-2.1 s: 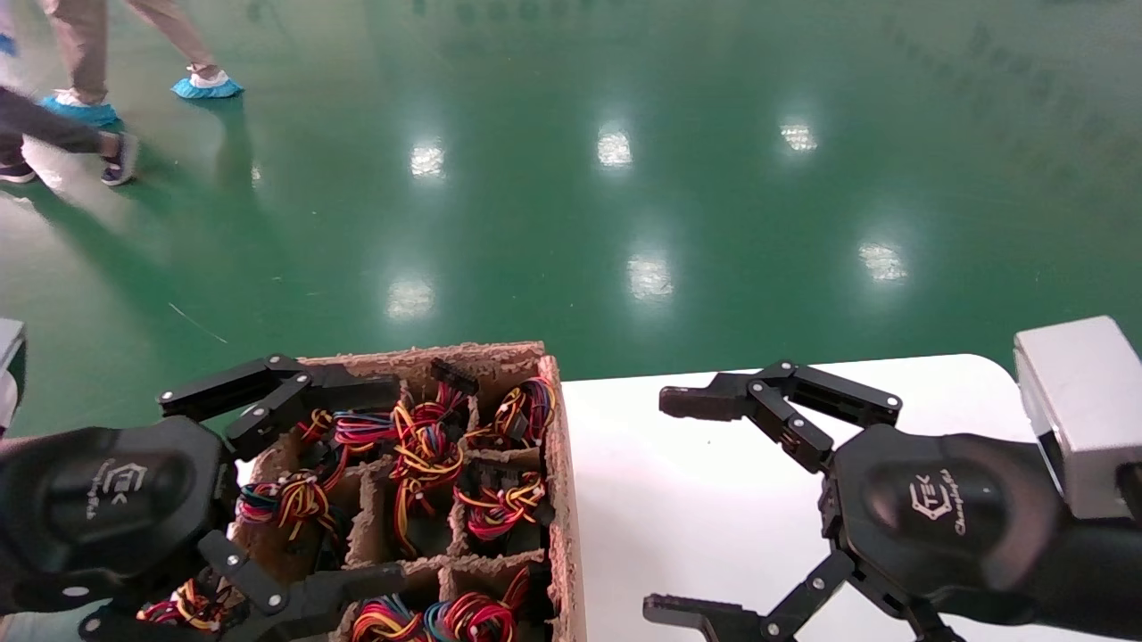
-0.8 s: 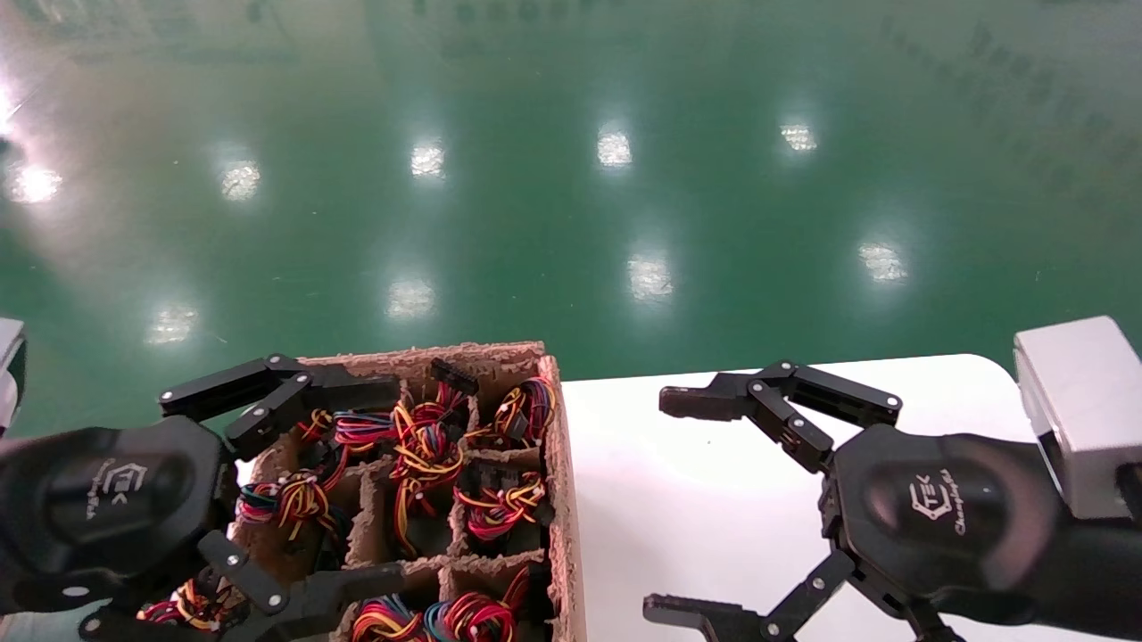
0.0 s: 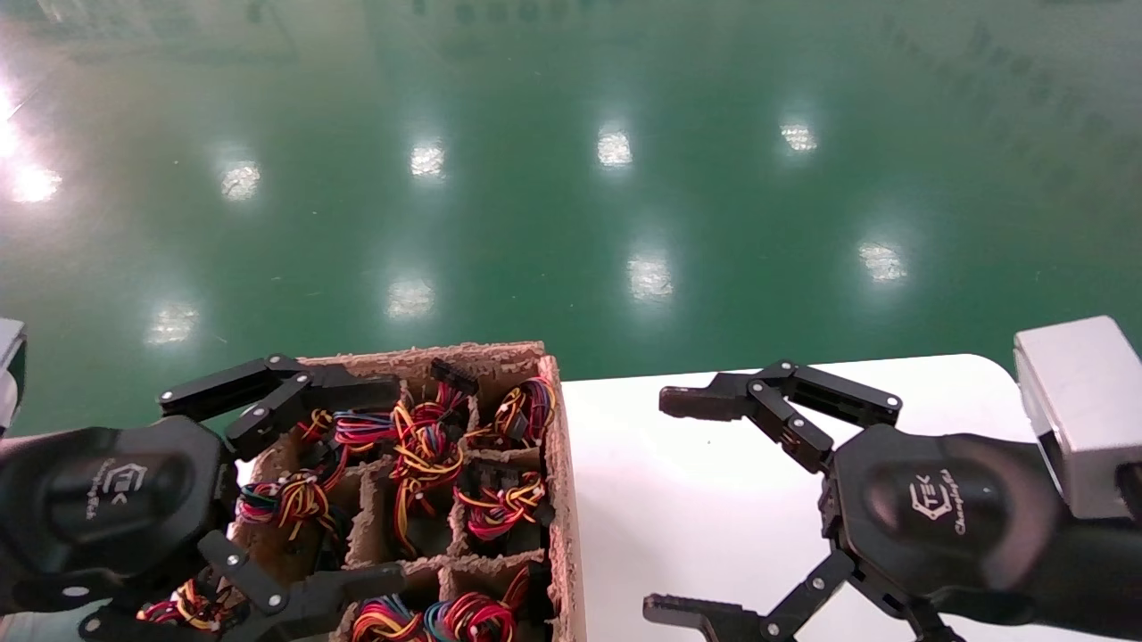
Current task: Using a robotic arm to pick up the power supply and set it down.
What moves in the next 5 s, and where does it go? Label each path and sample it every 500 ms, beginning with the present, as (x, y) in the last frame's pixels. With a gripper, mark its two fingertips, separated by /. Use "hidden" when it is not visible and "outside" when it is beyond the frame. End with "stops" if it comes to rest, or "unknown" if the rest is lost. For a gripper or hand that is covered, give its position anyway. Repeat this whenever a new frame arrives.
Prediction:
robot's left gripper: (399, 578)/(398, 396) (399, 578)/(398, 396) (399, 578)/(398, 396) (399, 578)/(398, 396) (399, 578)/(398, 396) (399, 578)/(398, 396) (399, 578)/(398, 396) (399, 578)/(398, 396) (406, 568)/(404, 402) (422, 536)/(419, 422) (433, 494)/(431, 455)
robot's right gripper: (681, 586)/(688, 426) (681, 586)/(688, 426) (681, 586)/(688, 426) (681, 586)/(688, 426) (681, 586)/(688, 426) (681, 586)/(688, 426) (681, 586)/(688, 426) (681, 586)/(688, 426) (681, 586)/(688, 426) (644, 592)/(656, 448) outside/(554, 531)

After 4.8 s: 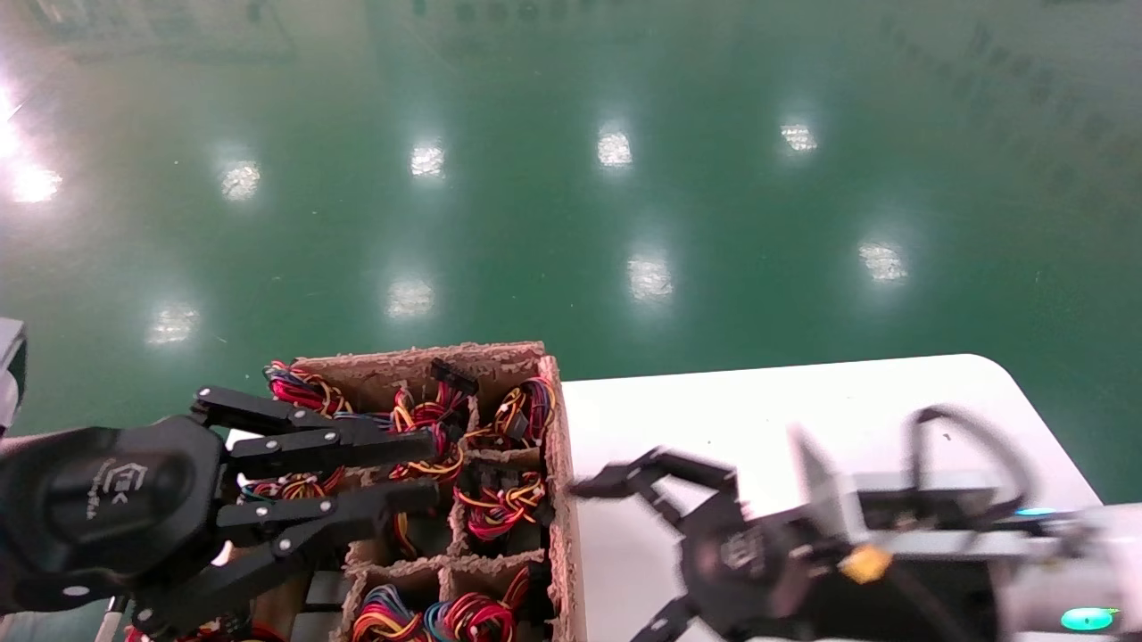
grey power supply with coloured cables: (485, 626) (485, 626) (485, 626) (485, 625) (487, 611) (490, 588) (527, 441) (756, 175) (1013, 307) (1009, 344) (977, 354)
robot's left gripper: (431, 505)/(429, 445) (433, 481)/(433, 467) stops
robot's right gripper: (573, 633)/(588, 502) outside/(510, 563) outside/(495, 592) outside/(489, 620) (483, 630)/(485, 616) (465, 513)/(467, 502) (543, 240)/(546, 233) (843, 16)/(847, 14) (1046, 169)/(1051, 168) (1076, 254)/(1082, 254) (1040, 265)/(1046, 264)

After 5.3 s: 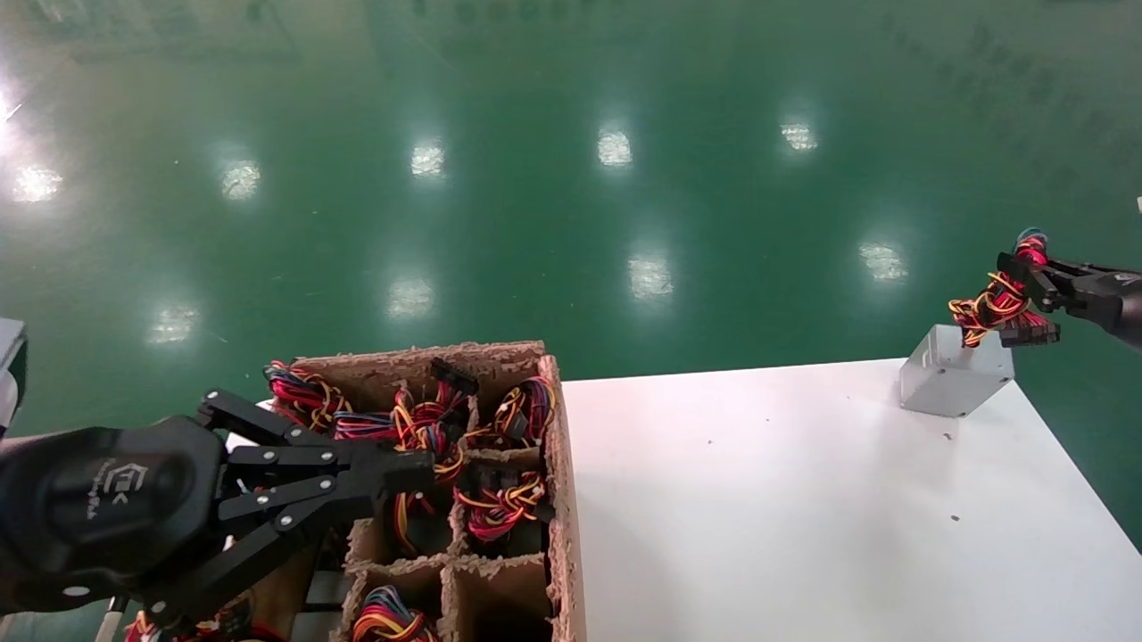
grey power supply with coloured cables: (969, 351) (950, 356) (931, 361) (916, 366) stops
robot's left gripper: (433, 478)/(433, 469) (433, 478)/(433, 469) (433, 478)/(433, 469) (433, 478)/(433, 469) (433, 478)/(433, 469) (433, 478)/(433, 469) (433, 478)/(433, 469) (433, 478)/(433, 469) (433, 478)/(433, 469) (432, 495)/(431, 453) (422, 533)/(419, 423)
robot's right gripper: (1016, 263)/(1022, 262) (984, 284)/(990, 283) (972, 288)/(977, 287) (960, 301)/(966, 299) (947, 302)/(967, 296) (956, 289)/(1002, 275) (948, 261)/(1009, 238) (892, 244)/(948, 210) (821, 263)/(867, 214) (746, 350)/(778, 270) (686, 557)/(695, 407)

